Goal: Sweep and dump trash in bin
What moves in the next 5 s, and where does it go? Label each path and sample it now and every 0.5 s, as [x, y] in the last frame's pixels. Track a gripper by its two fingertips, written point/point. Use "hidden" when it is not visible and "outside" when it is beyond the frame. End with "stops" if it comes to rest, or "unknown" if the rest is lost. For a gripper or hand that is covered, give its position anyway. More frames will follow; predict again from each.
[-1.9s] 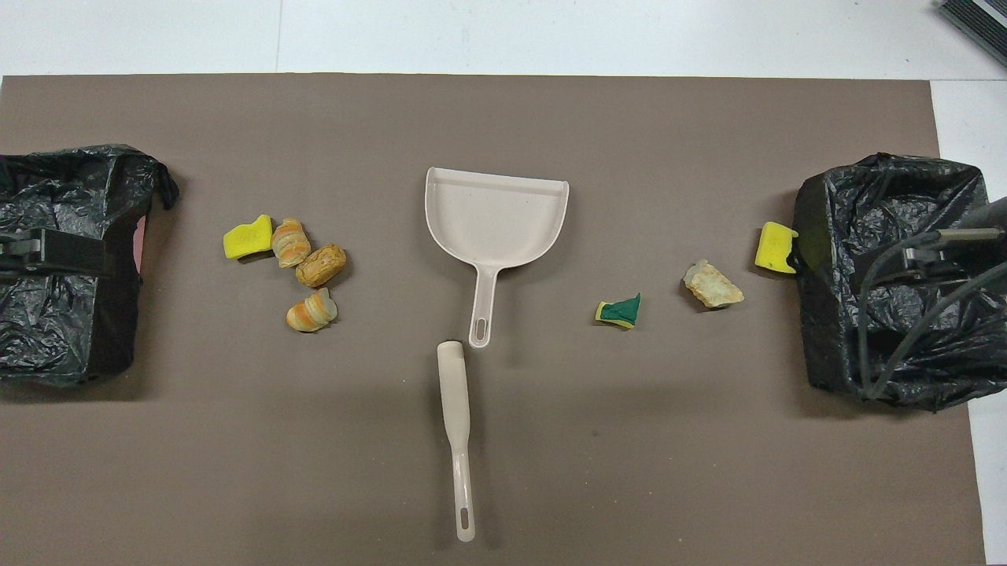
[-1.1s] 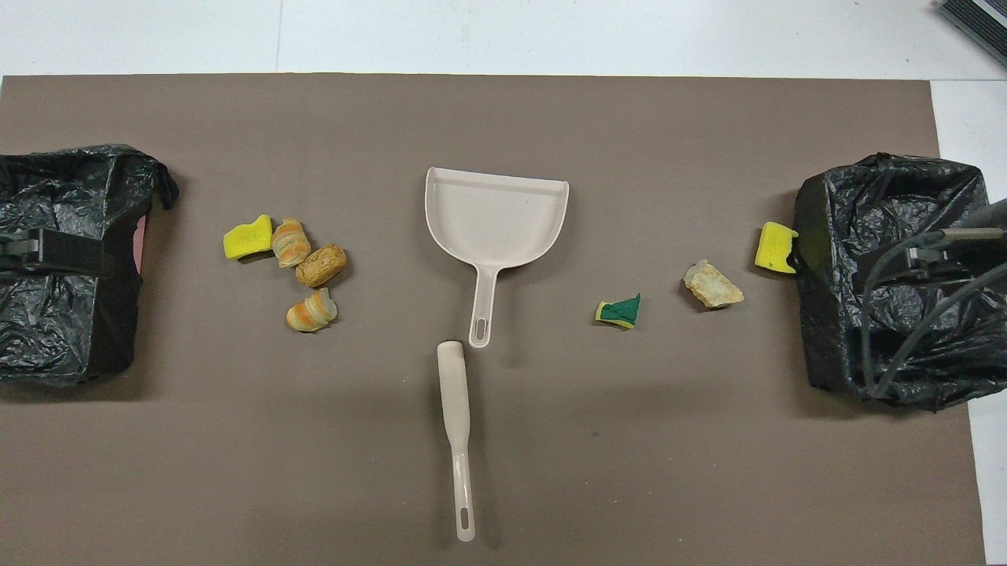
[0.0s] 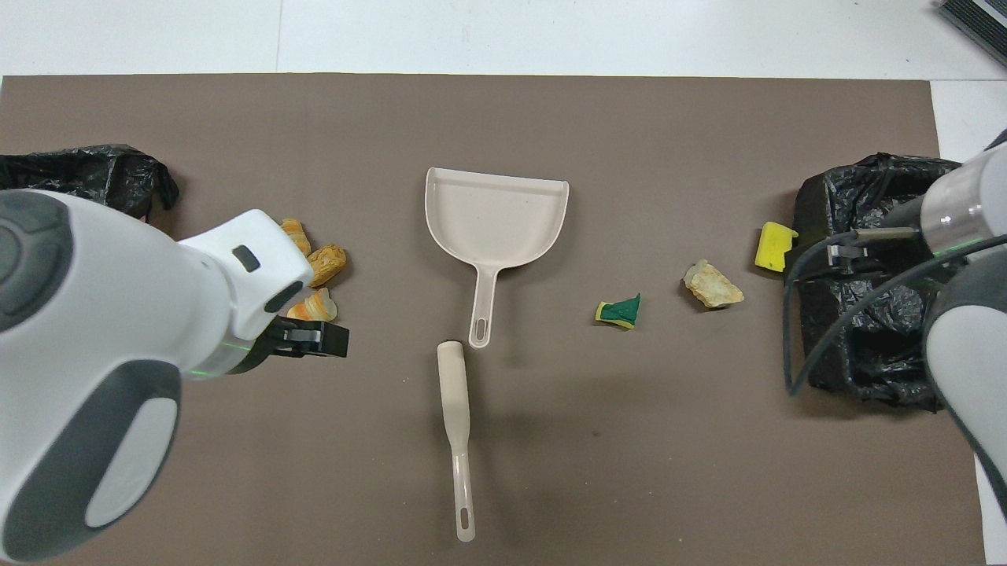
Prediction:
beige dustpan: [494, 236] [494, 236] [494, 236] [494, 236] [497, 235] [514, 229] [522, 222] [517, 267] [510, 277] [504, 291] [503, 294]
beige hand brush: [456, 435] [456, 435] [456, 435] [456, 435] [452, 435] [418, 427] [322, 375] [165, 283] [192, 264] [224, 283] [297, 304]
yellow sponge piece: hidden [249, 237] [249, 237] [249, 237] [249, 237] [249, 237] [249, 237] [249, 237] [249, 237] [253, 241] [319, 257]
small striped croissant: [291, 242] [291, 242] [291, 242] [291, 242] [291, 242] [291, 242] [291, 242] [291, 242] [291, 242] [288, 245] [348, 262]
small striped croissant: [312, 311] [312, 311] [312, 311] [312, 311] [312, 311] [312, 311] [312, 311] [312, 311] [312, 311] [312, 311] [331, 322]
brown bread roll: [321, 264] [321, 264] [321, 264] [321, 264] [321, 264] [321, 264] [321, 264] [321, 264] [321, 264] [321, 264] [361, 286]
robot's left gripper: [320, 340]/[237, 335] [430, 420]/[359, 413] [484, 466]/[422, 458] [482, 471]/[423, 467] [462, 474]/[445, 473] [426, 470]/[409, 468] [331, 419]/[312, 418] [166, 332]/[145, 332] [189, 304]/[171, 303] [218, 318]/[201, 317] [304, 341]/[288, 342]
robot's right gripper: [872, 279]/[791, 278] [709, 263]/[639, 259] [589, 272]/[527, 263] [514, 298]/[459, 287] [509, 304]/[476, 298] [520, 288]/[500, 288] [579, 278]/[560, 289] [598, 278]/[590, 297] [587, 278]/[582, 298] [577, 282]/[576, 302] [578, 281]/[577, 301]

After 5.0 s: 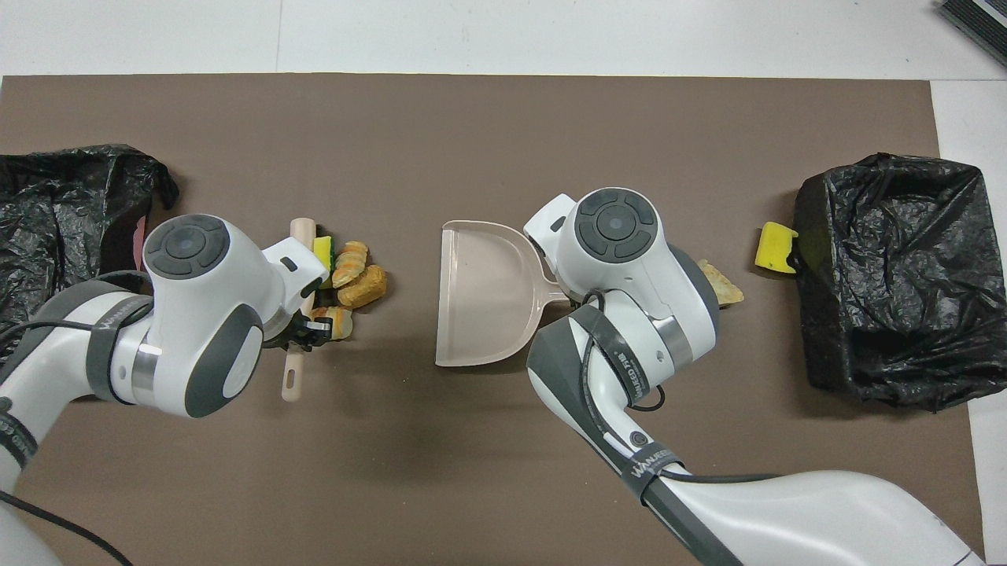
beige dustpan: [503, 294] [493, 295] [485, 297] [499, 313] [501, 318] [499, 317] [497, 316] [499, 312] [536, 290] [605, 267] [738, 261]
beige hand brush: [299, 305] [382, 325] [394, 325] [337, 361] [337, 393] [384, 394] [425, 376] [403, 359] [390, 383] [425, 414] [442, 420]
yellow sponge piece: [321, 258] [402, 278] [438, 285] [470, 316] [477, 325] [481, 325] [508, 321] [524, 314] [563, 288] [636, 265] [773, 257]
small striped croissant: [349, 263] [432, 272] [463, 270] [479, 286] [482, 291] [480, 289] [477, 288] [480, 284] [518, 260] [587, 238] [720, 230]
small striped croissant: [332, 322] [401, 326] [410, 331] [379, 349] [371, 353] [403, 345] [453, 336] [470, 329] [505, 308] [572, 289] [704, 283]
brown bread roll: [362, 286] [411, 315] [419, 323] [416, 335] [414, 340] [435, 344] [481, 341] [501, 334] [539, 315] [610, 297] [746, 289]
robot's left gripper: [307, 342]/[291, 342] [396, 364]/[380, 365] [413, 361]/[396, 362] [346, 381]/[328, 386] [336, 441]/[319, 446] [400, 434]/[384, 437] [441, 410]/[424, 412] [421, 404]/[404, 404] [379, 415]/[360, 416] [439, 454]/[421, 455] [452, 460]/[435, 461]
robot's right gripper: [578, 281]/[577, 301] [568, 284]/[568, 303] [563, 285]/[562, 304] [575, 296]/[576, 316] [580, 301]/[582, 321] [575, 299]/[576, 319] [575, 299]/[575, 319] [575, 299]/[575, 318] [611, 276]/[611, 297] [703, 257]/[703, 280] [828, 245]/[830, 268]

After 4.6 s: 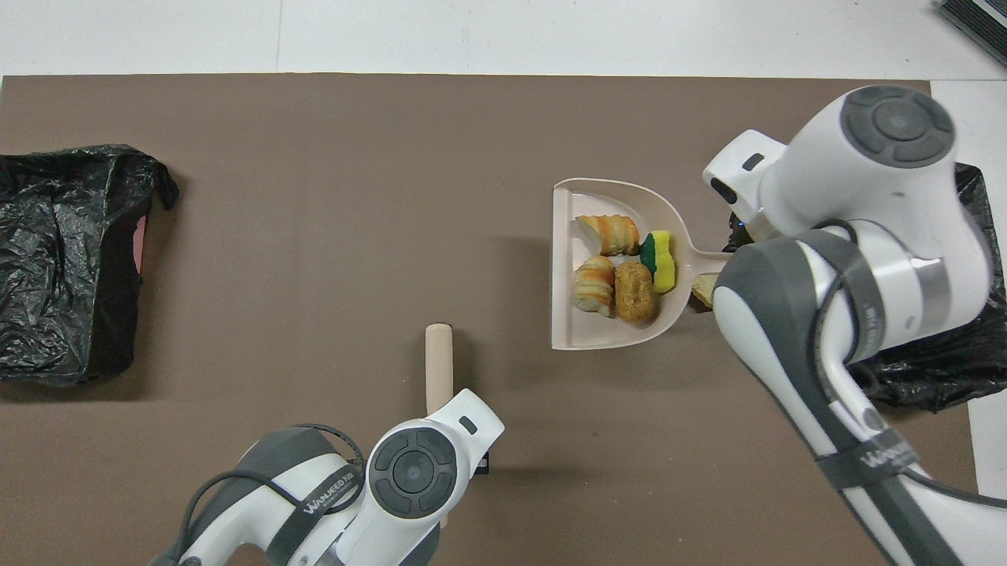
beige dustpan: [628, 263] [783, 260] [939, 258] [974, 243] [987, 236] [1001, 220] [987, 211] [895, 217] [788, 209] [667, 195] [612, 198]
yellow sponge piece: [659, 261] [820, 256] [981, 250] [969, 243] [913, 248] [919, 236] [929, 243] hidden [933, 244] hidden [933, 244]
small striped croissant: [609, 234] [765, 229] [921, 224] [915, 221] [862, 226] [862, 226] [862, 226] hidden hidden hidden [862, 226]
small striped croissant: [593, 286] [749, 282] [904, 279] [902, 273] [858, 274] [858, 274] [858, 274] hidden [858, 274] hidden [858, 274]
brown bread roll: [632, 292] [792, 288] [951, 283] [945, 283] [891, 293] [889, 296] [889, 296] [889, 296] [889, 296] hidden [889, 296]
robot's left gripper: [447, 458]/[430, 458] [453, 461]/[436, 461] [455, 458]/[438, 459] [460, 445]/[432, 448] [423, 358]/[362, 365] [326, 312]/[258, 314] [224, 296]/[148, 295] [136, 294]/[45, 295] [115, 297]/[18, 296] stops
robot's right gripper: [734, 253]/[735, 276] [876, 246]/[878, 269] outside outside outside outside outside outside [893, 227]/[884, 251] [747, 253]/[730, 270] [654, 279]/[632, 286]

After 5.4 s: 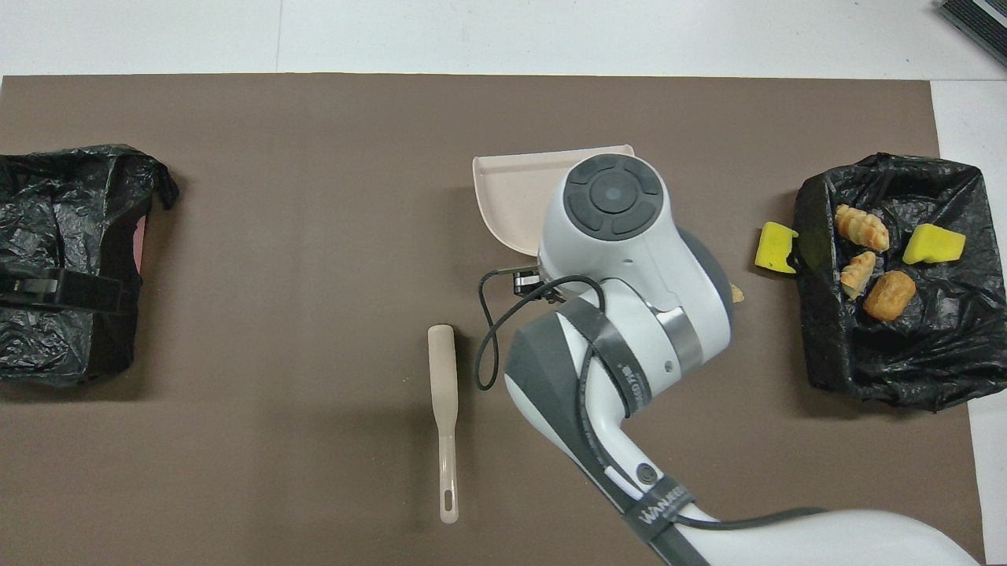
beige dustpan: [562, 220] [495, 203] [494, 203] [494, 203] [494, 203] [494, 203] [494, 203] [494, 203] [494, 203] [489, 199] [467, 173]
beige hand brush: [445, 418] [445, 418] [445, 418] [445, 418] [445, 418] [446, 418] [448, 418] [468, 419] [528, 400] [626, 356] [746, 307]
robot's left gripper: [112, 300]/[16, 295] [113, 301]/[18, 297] [112, 304]/[16, 299] [120, 257]/[25, 252] [203, 180]/[120, 180] [367, 188]/[295, 188] [476, 217]/[413, 219] [505, 242]/[445, 245] [512, 253]/[455, 254] [493, 246]/[461, 246] [458, 222]/[439, 215]
robot's right gripper: [571, 293]/[549, 294] [505, 269]/[485, 269] [508, 264]/[480, 261] [527, 262]/[469, 256] [493, 352]/[430, 349] [466, 439]/[404, 436] [464, 461]/[429, 459] [463, 458]/[446, 457] [521, 441]/[505, 437] [621, 401]/[603, 395] [759, 343]/[740, 341]

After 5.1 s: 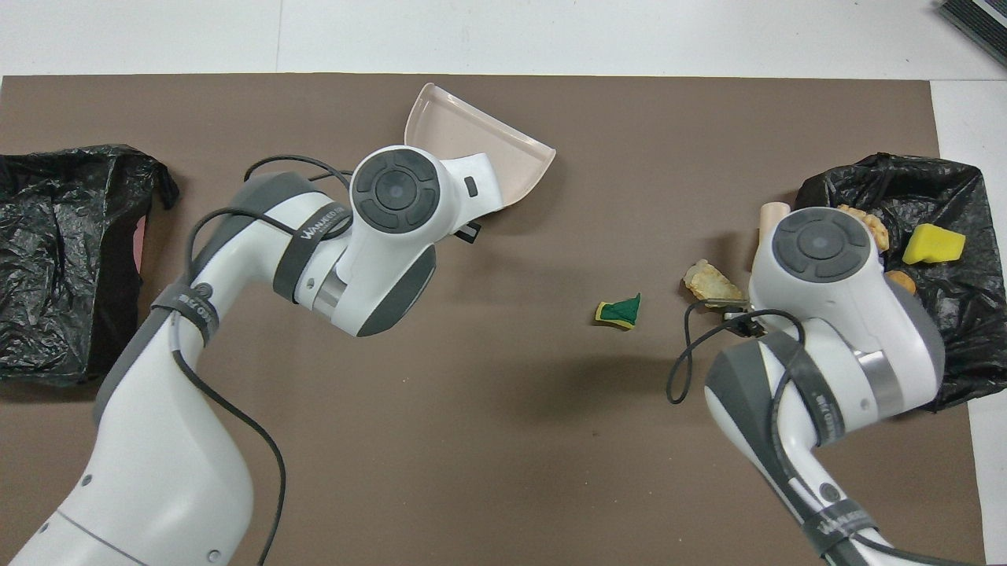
beige dustpan: [463, 168] [452, 226] [451, 269] [453, 289] [451, 294] [450, 299] [451, 304] [450, 306] [453, 319] [452, 330] [446, 326]
beige hand brush: [766, 299] [766, 290] [708, 287] [701, 268] [714, 261] [648, 287] [558, 313] [548, 316] [613, 342] [588, 372] [539, 369]
green and yellow sponge scrap: [620, 311] [620, 311] [612, 316] [598, 324] [598, 325] [596, 327] hidden hidden [573, 338] [542, 339] [494, 332]
pale bread chunk: [713, 285] [713, 285] [670, 285] [642, 285] [638, 285] [610, 291] [522, 311] [484, 326] [478, 340] [475, 353] [468, 349]
yellow sponge piece: hidden hidden [706, 240] [652, 239] [646, 240] [606, 244] [516, 261] [474, 279] [476, 293] [473, 305] [457, 300]
robot's left gripper: [444, 217]/[425, 208] [403, 246]/[393, 228] [396, 297]/[389, 278] [395, 313]/[388, 294] [393, 318]/[387, 299] [392, 323]/[386, 304] [392, 329]/[386, 310] [392, 331]/[386, 312] [386, 333]/[384, 313] [386, 338]/[384, 319] [386, 350]/[381, 330]
robot's right gripper: [779, 337]/[760, 335] [778, 327]/[760, 326] [699, 336]/[682, 338] [732, 303]/[714, 307] [738, 297]/[722, 301] [665, 323]/[650, 326] [565, 356]/[550, 359] [573, 355]/[557, 358] [644, 386]/[628, 388] [603, 414]/[588, 415] [529, 417]/[514, 415]

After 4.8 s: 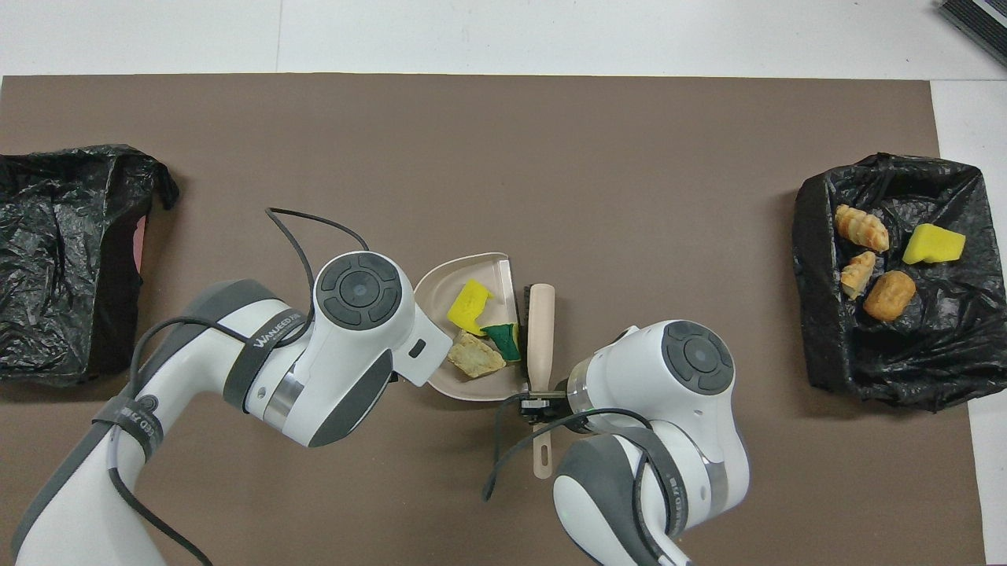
beige dustpan: [450, 332] [439, 318] [407, 275] [273, 205] [117, 203] [24, 221] [2, 248] hidden hidden hidden hidden
beige hand brush: [540, 374] [538, 362] [559, 369] [493, 439] [487, 453] stops
green and yellow sponge scrap: [502, 340] [484, 321] [449, 269] [321, 186] [159, 180] [46, 209] [6, 248] [28, 253] [48, 247] stops
pale bread chunk: [475, 355] [457, 340] [428, 295] [304, 223] [141, 219] [31, 238] hidden [11, 259] [19, 257] [29, 255] hidden
yellow sponge piece: [469, 307] [440, 291] [396, 255] [259, 190] [92, 194] hidden hidden hidden hidden [6, 226] hidden
robot's left gripper: [385, 345]/[382, 325] [383, 349]/[374, 332] [365, 332]/[350, 319] [247, 276]/[225, 268] [98, 274]/[73, 271] outside outside outside outside outside outside
robot's right gripper: [550, 417]/[535, 417] [543, 405]/[528, 403] [577, 404]/[560, 404] [502, 481]/[485, 482] [508, 490]/[478, 492] [586, 421]/[516, 425] [721, 323]/[650, 330] [853, 268]/[780, 285] [940, 272]/[863, 289] [962, 291]/[875, 292] [951, 293]/[864, 291]

